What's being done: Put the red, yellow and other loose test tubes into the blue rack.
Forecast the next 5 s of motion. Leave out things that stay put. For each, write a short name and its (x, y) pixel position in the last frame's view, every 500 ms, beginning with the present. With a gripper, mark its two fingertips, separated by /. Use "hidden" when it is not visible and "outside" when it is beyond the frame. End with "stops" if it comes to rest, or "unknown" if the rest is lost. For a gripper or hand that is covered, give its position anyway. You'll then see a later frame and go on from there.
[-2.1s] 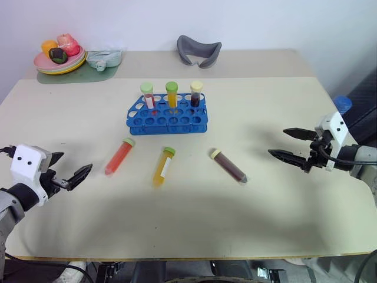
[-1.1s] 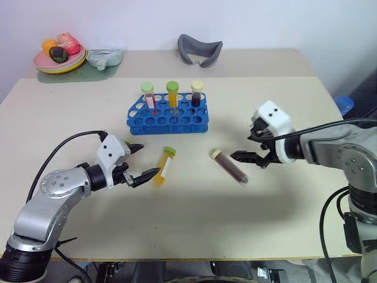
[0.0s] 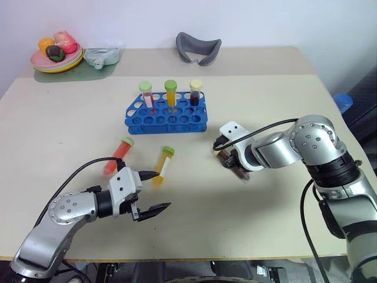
dark brown test tube with cream cap: (232, 164) (209, 119) (194, 93) (193, 98) (191, 101) (191, 101) (191, 101) (191, 101) (191, 101) (190, 99) (187, 96)
left gripper: (160, 174)/(171, 203) (137, 150)/(156, 170) (125, 125)/(151, 138) (129, 123)/(155, 135) (132, 128)/(157, 140) (132, 130)/(157, 142) (134, 128)/(158, 141) (134, 129)/(159, 142) (136, 131)/(161, 145) stops
right gripper: (233, 156)/(224, 164) (213, 112)/(200, 119) (199, 86)/(185, 90) (198, 89)/(184, 93) (196, 91)/(181, 96) (197, 88)/(174, 98) (199, 87)/(174, 97) (197, 85)/(176, 99) (196, 88)/(180, 101) (195, 91)/(182, 100) (195, 90)/(181, 96)

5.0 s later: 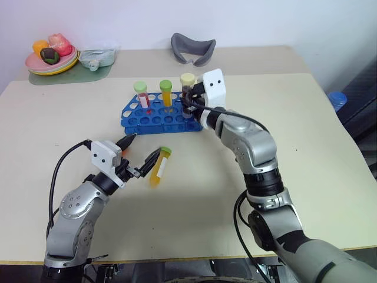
dark brown test tube with cream cap: (187, 96) (189, 101) (192, 106) (194, 111) (195, 111) (195, 111) (197, 111) stops
yellow test tube with green cap: (160, 167) (160, 167) (160, 167) (161, 167) (162, 166) (161, 167) (161, 165) (147, 163) (135, 165) stops
left gripper: (137, 133)/(161, 147) (137, 131)/(161, 146) (138, 130)/(162, 144) (138, 129)/(162, 144) (143, 132)/(166, 146) (149, 152)/(170, 161) (154, 157)/(172, 164) (143, 156)/(156, 160) (133, 158)/(144, 164) (132, 160)/(142, 167) (134, 158)/(145, 165)
right gripper: (195, 90)/(181, 96) (196, 96)/(183, 101) (199, 99)/(183, 105) (208, 96)/(184, 109) (230, 98)/(211, 122) (220, 136)/(213, 168) (211, 137)/(202, 169) (209, 137)/(200, 169) (207, 137)/(198, 170) (206, 137)/(196, 170) (205, 138)/(195, 171)

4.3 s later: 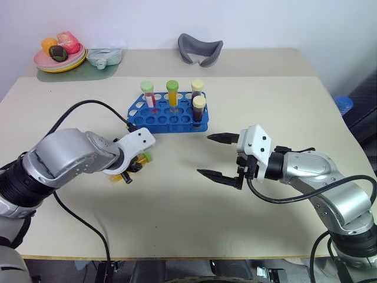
yellow test tube with green cap: (132, 167) (133, 166) (134, 166) (140, 156) (165, 111) (175, 99) (174, 109) (172, 113) stops
left gripper: (131, 160)/(141, 167) (133, 158)/(144, 166) (136, 156)/(146, 164) (142, 146)/(153, 152) (160, 101)/(175, 104) (168, 90)/(184, 91) (163, 90)/(186, 99) (123, 94)/(153, 105) (103, 128)/(128, 135) (107, 137)/(125, 144) (111, 146)/(123, 152)
right gripper: (207, 137)/(197, 170) (205, 138)/(195, 171) (204, 139)/(194, 172) (205, 138)/(194, 170) (215, 130)/(198, 156) (222, 129)/(203, 151) (223, 130)/(204, 152) (221, 130)/(203, 153) (219, 135)/(202, 159) (214, 145)/(201, 173) (209, 156)/(200, 187)

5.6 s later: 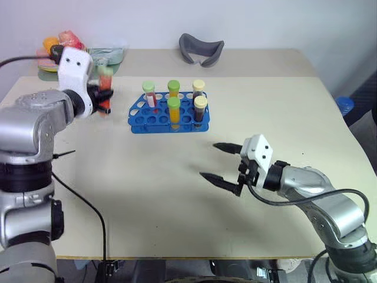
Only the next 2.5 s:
red test tube with pale green cap: (105, 91) (142, 93) (146, 102) (149, 106) (147, 112) (148, 112)
left gripper: (97, 90)/(113, 91) (133, 92)/(148, 93) (138, 98)/(153, 98) (138, 101)/(156, 104) (115, 103)/(144, 111) (67, 133)/(97, 143)
right gripper: (213, 144)/(199, 173) (212, 132)/(196, 156) (216, 133)/(198, 155) (216, 133)/(198, 155) (226, 133)/(209, 155) (266, 132)/(249, 151)

